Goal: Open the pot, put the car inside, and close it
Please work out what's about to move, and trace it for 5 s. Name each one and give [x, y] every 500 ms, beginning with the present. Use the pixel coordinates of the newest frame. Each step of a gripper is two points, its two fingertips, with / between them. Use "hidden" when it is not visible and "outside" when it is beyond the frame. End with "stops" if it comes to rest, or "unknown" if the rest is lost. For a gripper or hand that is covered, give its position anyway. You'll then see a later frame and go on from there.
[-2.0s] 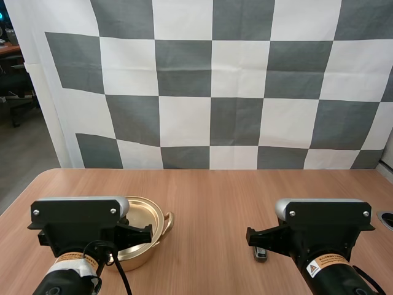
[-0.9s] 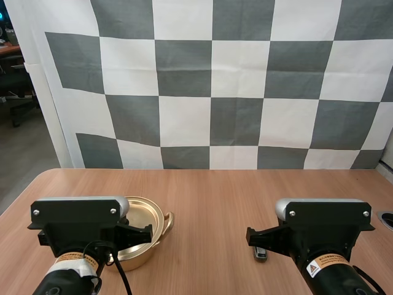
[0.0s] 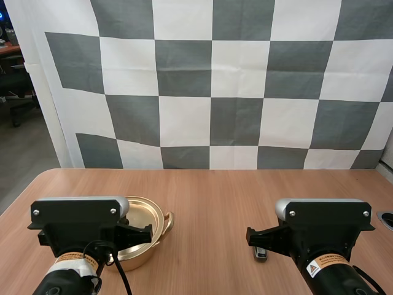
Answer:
robot's left gripper: [116, 206]/[116, 206] [116, 206]/[116, 206] [116, 206]/[116, 206] [116, 205]/[116, 205] [116, 205]/[116, 205] [115, 186]/[115, 186] [95, 90]/[100, 91] [120, 129]/[125, 130] [118, 174]/[123, 175] [106, 206]/[118, 211] [94, 192]/[131, 208]
robot's right gripper: [278, 218]/[278, 218] [278, 218]/[278, 218] [278, 218]/[278, 218] [277, 218]/[277, 218] [276, 218]/[277, 218] [275, 217]/[275, 217] [283, 192]/[283, 192] [286, 171]/[286, 171] stops

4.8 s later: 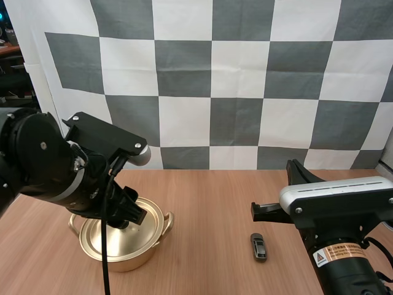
gold pot lid with black knob: [122, 229] [122, 229] [122, 229] [122, 229] [122, 229] [120, 228] [118, 228] [119, 205] [122, 148] [94, 81] [75, 61]
robot's left gripper: [97, 191]/[131, 209] [94, 190]/[133, 201] [105, 200]/[140, 210] [108, 200]/[141, 209] [111, 208]/[143, 216] [111, 218]/[143, 226] [113, 214]/[126, 217] [118, 204]/[130, 207] [117, 142]/[131, 144] [82, 59]/[102, 63] [55, 43]/[79, 48]
robot's right gripper: [285, 173]/[286, 172] [285, 173]/[286, 172] [285, 173]/[286, 172] [285, 173]/[286, 172] [285, 173]/[286, 172] [285, 173]/[286, 172] [285, 173]/[286, 172] [285, 172]/[286, 172] [289, 155]/[289, 155] [320, 111]/[320, 111] [293, 77]/[293, 77]

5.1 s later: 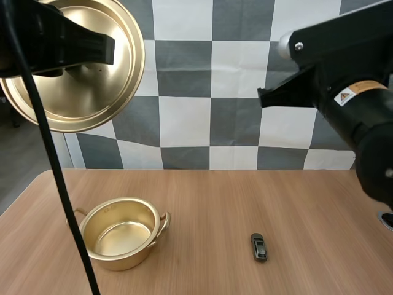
gold pot lid with black knob: [72, 60] [80, 81] [84, 85] [89, 85] [90, 85] stops
robot's left gripper: [55, 46]/[80, 51] [67, 71]/[89, 76] [73, 72]/[95, 76] [73, 72]/[95, 76] [75, 72]/[97, 76] stops
robot's right gripper: [286, 76]/[286, 76] [277, 113]/[277, 113] [303, 202]/[303, 202] [304, 224]/[304, 224] [297, 227]/[308, 222] [277, 231]/[308, 219] [275, 232]/[308, 219] [259, 248]/[291, 235] [254, 250]/[283, 238] [250, 256]/[278, 245] [248, 263]/[274, 252]

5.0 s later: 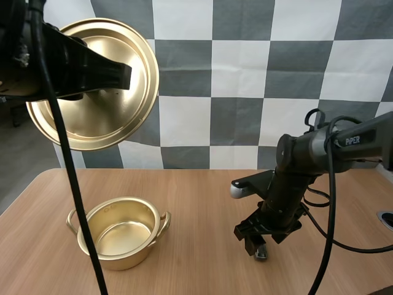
gold pot lid with black knob: [93, 84] [93, 84] [93, 84] [93, 84] [92, 84] [80, 80] [27, 65] [3, 46] stops
small gray toy car: [259, 247] [259, 247] [259, 247] [259, 247] [257, 237] [237, 187] [212, 125] [159, 164] [123, 211] [121, 225] [110, 219]
robot's left gripper: [77, 71]/[99, 75] [77, 71]/[99, 75] [77, 71]/[99, 75] [77, 71]/[99, 75] [77, 71]/[99, 75] [70, 68]/[93, 73] [16, 55]/[45, 63] outside outside outside outside
robot's right gripper: [248, 263]/[274, 252] [247, 266]/[272, 255] [247, 271]/[272, 260] [247, 268]/[271, 256] [254, 268]/[265, 262] [225, 200]/[236, 196] [209, 146]/[221, 144] [154, 188]/[164, 182] [125, 238]/[134, 229] [126, 254]/[134, 245] [114, 249]/[122, 242]

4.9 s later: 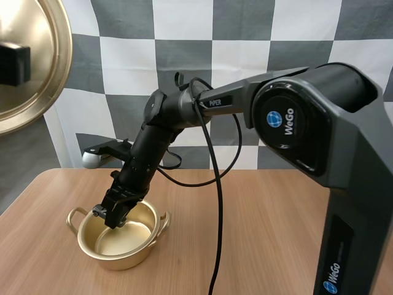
gold pot lid with black knob: [0, 45] [0, 44] [0, 44] [0, 44] [0, 44] [0, 44] [0, 44] [0, 45] [0, 46] [20, 71] [52, 113]
small gray toy car: [109, 216] [112, 232] [114, 232] [119, 238] [117, 236] [120, 240] stops
robot's left gripper: outside outside outside outside outside outside outside outside outside outside outside/[23, 78]
robot's right gripper: [113, 244]/[122, 237] [117, 259]/[126, 252] [118, 258]/[127, 251] [123, 266]/[131, 259] [122, 262]/[130, 255] [118, 265]/[133, 252] [116, 256]/[129, 241] [103, 223]/[119, 212] [135, 190]/[154, 174] [205, 118]/[229, 108] [231, 90]/[261, 87]

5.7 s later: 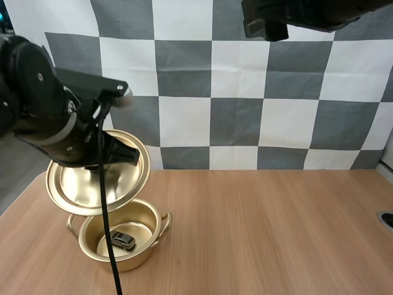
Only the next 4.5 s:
gold pot lid with black knob: [98, 172] [104, 187] [109, 202] [114, 216] [116, 226] [116, 228] [113, 231] [117, 231] stops
robot's left gripper: [92, 158]/[108, 162] [99, 187]/[113, 191] [109, 194]/[121, 197] [111, 202]/[124, 205] [112, 211]/[125, 214] [112, 211]/[125, 214] [109, 216]/[121, 219] [104, 200]/[131, 212] [104, 187]/[133, 199] [90, 140]/[122, 153]
robot's right gripper: [237, 47]/[278, 40] [237, 47]/[277, 40] [237, 47]/[277, 40] [237, 47]/[277, 40] [237, 47]/[277, 40] [237, 47]/[277, 40] [229, 43]/[269, 38] stops

